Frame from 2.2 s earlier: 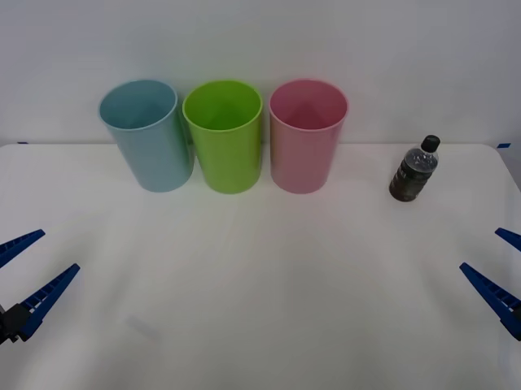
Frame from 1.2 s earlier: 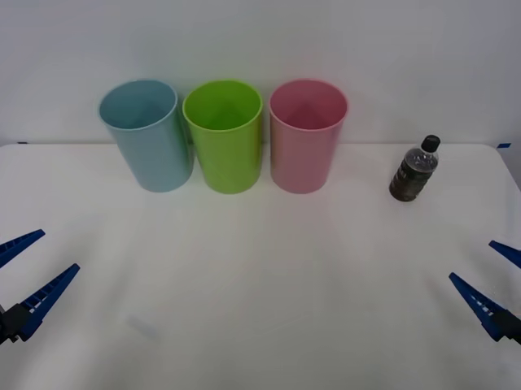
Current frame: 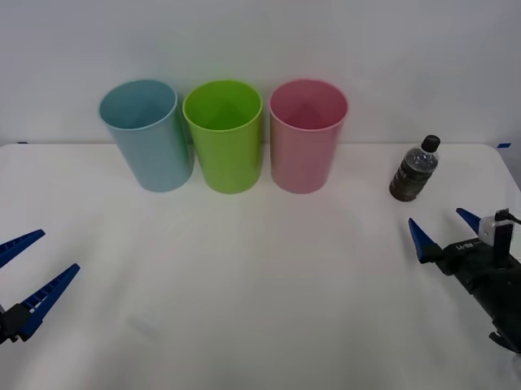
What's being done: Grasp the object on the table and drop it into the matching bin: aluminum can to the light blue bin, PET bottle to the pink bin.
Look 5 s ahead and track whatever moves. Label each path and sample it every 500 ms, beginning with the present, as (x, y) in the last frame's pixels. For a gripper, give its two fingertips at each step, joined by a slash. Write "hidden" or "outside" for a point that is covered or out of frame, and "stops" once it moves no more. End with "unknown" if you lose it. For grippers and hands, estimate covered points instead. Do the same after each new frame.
PET bottle with black cap: (414, 171) (414, 171) (414, 171) (414, 171) (413, 171) (412, 171) (411, 172) (415, 184) (414, 191) (417, 158) (418, 101)
robot's right gripper: (412, 220)/(456, 211) (401, 199)/(443, 193) (393, 180)/(435, 176) (389, 171)/(431, 168) (386, 169)/(428, 166) (399, 167)/(415, 166) (402, 167)/(411, 166) (405, 180)/(414, 178) (399, 187)/(407, 184) (396, 154)/(405, 150) (398, 95)/(406, 91)

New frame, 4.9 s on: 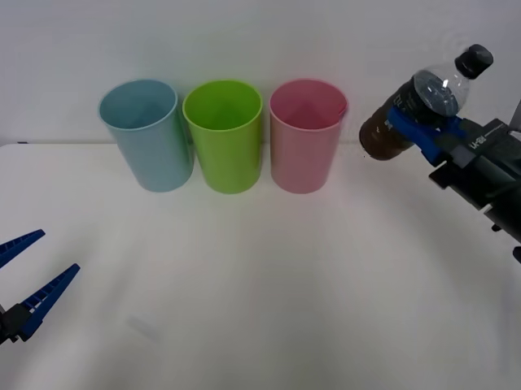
PET bottle with black cap: (422, 106) (390, 66) (348, 52) (317, 48) (313, 81) (311, 137) hidden hidden hidden hidden hidden
robot's right gripper: (398, 103)/(407, 99) (372, 61)/(381, 57) (327, 49)/(335, 47) (303, 46)/(311, 44) (297, 49)/(316, 43) (292, 53)/(333, 40) (314, 68)/(355, 53) (355, 106)/(395, 87) (403, 170)/(441, 143) (434, 234)/(474, 199) (447, 275)/(488, 237)

